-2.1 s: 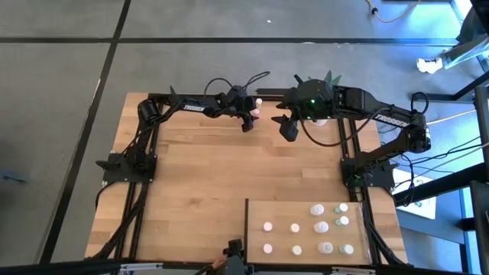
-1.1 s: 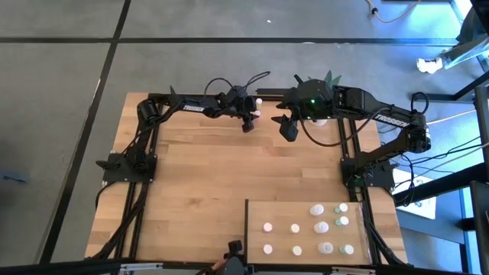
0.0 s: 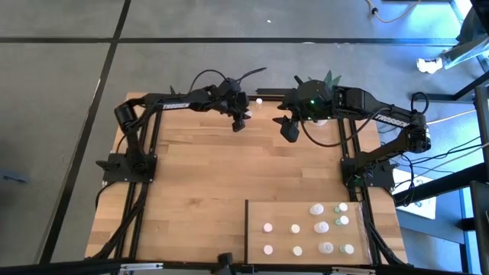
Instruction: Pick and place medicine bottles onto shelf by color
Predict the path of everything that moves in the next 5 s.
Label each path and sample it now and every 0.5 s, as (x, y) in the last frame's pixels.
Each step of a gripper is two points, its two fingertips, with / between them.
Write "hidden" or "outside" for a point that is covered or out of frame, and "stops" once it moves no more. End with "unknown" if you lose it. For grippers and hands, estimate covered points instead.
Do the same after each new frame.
pink bottle with white cap: (248, 115) (245, 118) (247, 135) (252, 161) (259, 183) (258, 191) (261, 196) (261, 200) stops
robot's left gripper: (250, 113)/(251, 118) (246, 111)/(247, 117) (252, 130)/(253, 136) (255, 157)/(255, 165) (261, 181)/(259, 188) (261, 190)/(258, 196) (264, 196)/(261, 203) stops
robot's right gripper: (274, 119)/(278, 108) (275, 121)/(279, 109) (283, 133)/(283, 121) (289, 140)/(287, 127) (295, 156)/(288, 144) (298, 160)/(290, 149) (292, 153)/(287, 141) (301, 163)/(291, 153) stops

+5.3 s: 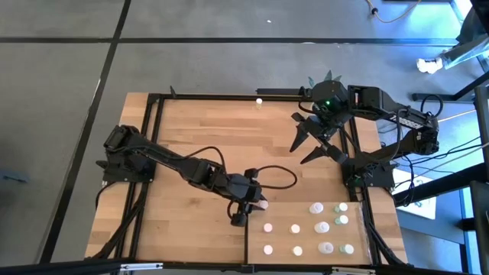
robot's left gripper: (265, 202)/(263, 209) (267, 206)/(265, 213) (267, 206)/(265, 213) (266, 208)/(264, 215) (267, 208)/(266, 215) (268, 205)/(265, 218) (267, 198)/(263, 214) (254, 173)/(252, 190) (242, 141)/(243, 157) (234, 111)/(240, 124) (231, 104)/(238, 116)
robot's right gripper: (300, 163)/(290, 152) (297, 159)/(288, 148) (297, 159)/(288, 148) (297, 159)/(288, 148) (297, 159)/(288, 148) (297, 159)/(288, 148) (297, 159)/(288, 148) (296, 159)/(288, 147) (296, 159)/(287, 147) (280, 137)/(277, 123) (263, 121)/(265, 109)

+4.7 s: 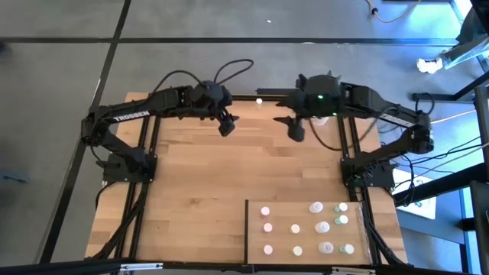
robot's left gripper: (232, 106)/(239, 118) (231, 104)/(238, 116) (218, 104)/(225, 117) (209, 101)/(216, 113) stops
robot's right gripper: (275, 119)/(277, 106) (260, 123)/(263, 112) (252, 125)/(255, 115) (257, 122)/(264, 114) (261, 121)/(268, 114) (260, 115)/(268, 109) (257, 114)/(265, 108) (256, 113)/(263, 107) stops

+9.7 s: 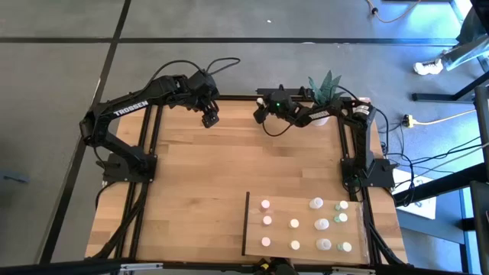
yellow bottle with white cap: (260, 103) (260, 103) (259, 103) (254, 107) (243, 124) (235, 137) (233, 143) stops
robot's left gripper: (210, 101)/(216, 113) (210, 101)/(216, 113) (210, 101)/(216, 113) (209, 101)/(216, 113) (209, 101)/(216, 113) (209, 101)/(216, 113) (213, 113)/(216, 125) (211, 126)/(211, 138) stops
robot's right gripper: (257, 103)/(263, 98) (260, 104)/(263, 101) (259, 104)/(263, 101) (257, 106)/(260, 104) (243, 123)/(244, 120) (236, 146)/(236, 142) (234, 144)/(235, 140) stops

